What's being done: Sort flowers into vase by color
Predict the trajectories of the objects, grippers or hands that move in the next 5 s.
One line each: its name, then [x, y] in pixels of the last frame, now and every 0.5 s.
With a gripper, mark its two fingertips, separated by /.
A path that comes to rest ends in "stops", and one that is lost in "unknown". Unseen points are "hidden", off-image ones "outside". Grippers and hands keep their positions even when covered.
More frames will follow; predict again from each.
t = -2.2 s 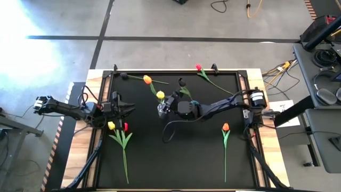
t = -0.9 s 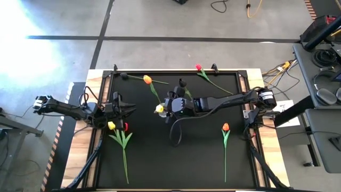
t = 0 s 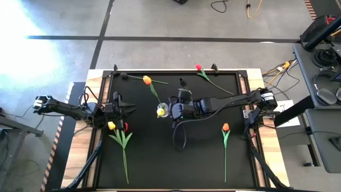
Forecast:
yellow tulip: [160, 113] [158, 111] [151, 108] stops
red tulip: [126, 146] [126, 146] [126, 146] [126, 146] [126, 146] [126, 146] [126, 146] [126, 146] [126, 146] [128, 145] [133, 144]
left gripper: [136, 109]/[136, 105] [136, 109]/[136, 105] [137, 109]/[137, 105] [138, 111]/[138, 107] [138, 121]/[139, 117] [129, 142]/[132, 139] [121, 151]/[128, 149] [121, 150]/[127, 149] [123, 149]/[126, 149] [124, 148]/[126, 148] [130, 147]/[131, 146]
right gripper: [164, 114]/[165, 107] [161, 113]/[163, 105] [158, 110]/[160, 102] [165, 112]/[167, 107] [181, 114]/[182, 111] [192, 113]/[193, 111] [196, 113]/[196, 111] [196, 114]/[196, 112] [196, 114]/[196, 112] [196, 114]/[196, 112] [194, 116]/[194, 114]

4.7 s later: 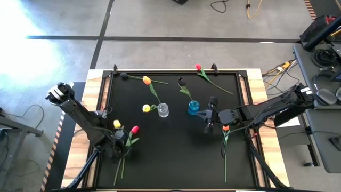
red tulip: [129, 145] [135, 143] [142, 140] [149, 137] [164, 130] [171, 126] [171, 124] [172, 119] [181, 109] [190, 100] [197, 91]
left gripper: [125, 148]/[127, 148] [132, 146]/[134, 145] [140, 144]/[141, 143] [149, 142]/[149, 139] [164, 133]/[164, 131] [171, 127]/[171, 125] [171, 125]/[171, 123] [171, 125]/[171, 122] [171, 125]/[171, 121] stops
right gripper: [196, 114]/[196, 112] [193, 118]/[193, 115] [190, 122]/[190, 118] [187, 126]/[187, 121] [185, 127]/[185, 120] [175, 128]/[175, 121] [170, 127]/[170, 121] [172, 121]/[172, 119] [181, 112]/[182, 110] [190, 102]/[191, 100] [197, 95]/[198, 93]

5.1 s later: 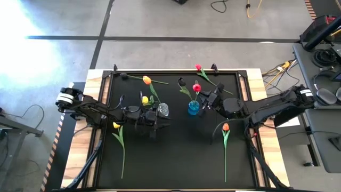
red tulip: [197, 91] [192, 89] [188, 86] stops
orange tulip: [225, 144] [225, 144] [225, 144] [225, 144] [225, 144] [225, 144] [225, 144] [225, 144] [223, 143] [204, 126] [184, 108]
left gripper: [170, 125]/[172, 119] [170, 125]/[172, 119] [170, 125]/[172, 119] [167, 128]/[168, 123] [164, 131]/[165, 128] [160, 132]/[161, 130] [153, 131]/[154, 129] [152, 130]/[153, 128] [152, 126]/[153, 125] stops
right gripper: [197, 94]/[198, 92] [192, 91]/[193, 89] [189, 95]/[195, 85] [198, 100]/[203, 93] [206, 105]/[210, 100] [214, 115]/[218, 111] [219, 132]/[225, 130] [221, 139]/[228, 138] [220, 138]/[223, 138] [204, 126]/[205, 124] [185, 111]/[186, 109]

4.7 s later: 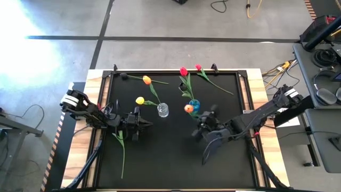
orange tulip: [195, 117] [177, 101] [164, 90] [161, 89] [160, 91] [161, 94] [164, 98] [168, 101] stops
right gripper: [196, 119]/[197, 117] [177, 105]/[178, 103] [164, 94]/[165, 92] [161, 93]/[162, 90] [159, 95]/[160, 93] [160, 98]/[161, 94] [162, 100]/[164, 95] [163, 103]/[166, 95] [164, 106]/[166, 96] [163, 108]/[164, 97] [171, 112]/[173, 106]

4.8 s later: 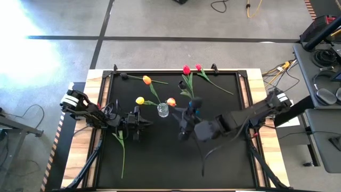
orange tulip: [169, 103] [167, 104] [164, 104] stops
red tulip: [209, 79] [209, 79] [209, 79] [209, 79] [209, 79] [209, 79] [209, 79] [210, 77] [211, 67] [213, 56] [214, 62]
left gripper: [153, 124]/[153, 122] [153, 124]/[153, 122] [153, 124]/[153, 122] [153, 124]/[153, 122] [153, 123]/[153, 122] [154, 121]/[154, 119] [155, 115]/[155, 113] stops
right gripper: [172, 114]/[174, 107] [169, 109]/[171, 104] [167, 104]/[168, 101] [180, 98]/[182, 95] [197, 92]/[199, 88] [209, 87]/[211, 81] [206, 83]/[210, 79] [207, 80]/[211, 76] [209, 72]/[211, 69] [210, 64]/[212, 62] [210, 70]/[212, 68]

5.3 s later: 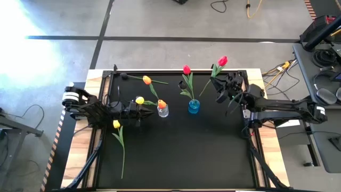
red tulip: [215, 72] [209, 76] [202, 81] [196, 85] [188, 86] [184, 89] stops
left gripper: [155, 113]/[155, 111] [155, 113]/[155, 111] [155, 113]/[155, 111] [155, 113]/[155, 111] [155, 113]/[155, 111] [155, 114]/[155, 112] [154, 119]/[154, 117] [153, 121]/[153, 119] [149, 126]/[150, 123] [142, 133]/[145, 130] [131, 146]/[135, 143]
right gripper: [210, 79]/[212, 77] [205, 84]/[206, 81] [199, 88]/[200, 86] [195, 92]/[196, 89] [195, 93]/[198, 86] [202, 94]/[204, 90] [203, 100]/[203, 98] [202, 100]/[202, 98] stops

